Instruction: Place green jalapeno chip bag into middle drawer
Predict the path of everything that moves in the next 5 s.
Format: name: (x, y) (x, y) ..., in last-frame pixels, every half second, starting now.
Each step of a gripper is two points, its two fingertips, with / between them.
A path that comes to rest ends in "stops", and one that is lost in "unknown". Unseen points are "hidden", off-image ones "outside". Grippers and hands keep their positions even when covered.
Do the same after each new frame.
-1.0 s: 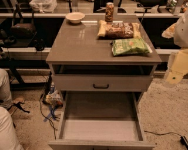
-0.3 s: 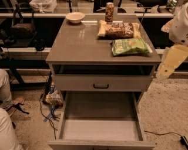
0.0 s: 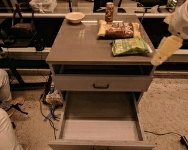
green jalapeno chip bag: (131, 47) (131, 47) (131, 47) (131, 47) (131, 47) (131, 46) (131, 44) (132, 42) (136, 39) (142, 44) (138, 49)
robot gripper with yellow fingers: (154, 63)/(164, 21) (143, 49)/(155, 13) (136, 46)/(147, 14) (133, 48)/(141, 20) (129, 50)/(135, 26) (128, 52)/(132, 30) (128, 49)/(130, 38) (130, 45)/(131, 39) (135, 40)/(137, 35) (142, 45)/(143, 40) (138, 50)/(139, 45)

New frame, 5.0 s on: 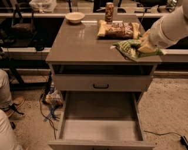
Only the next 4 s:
green jalapeno chip bag: (138, 49) (132, 61) (127, 72) (119, 82) (105, 100) (96, 114) (90, 120) (89, 120) (90, 122)
robot gripper with yellow fingers: (138, 50)/(139, 45) (133, 62)/(134, 56) (127, 73)/(128, 68) (120, 82)/(120, 77) (105, 100)/(105, 96) (96, 114)/(97, 110) (90, 120)/(91, 117) (88, 120)/(90, 115) (85, 124)/(90, 113)

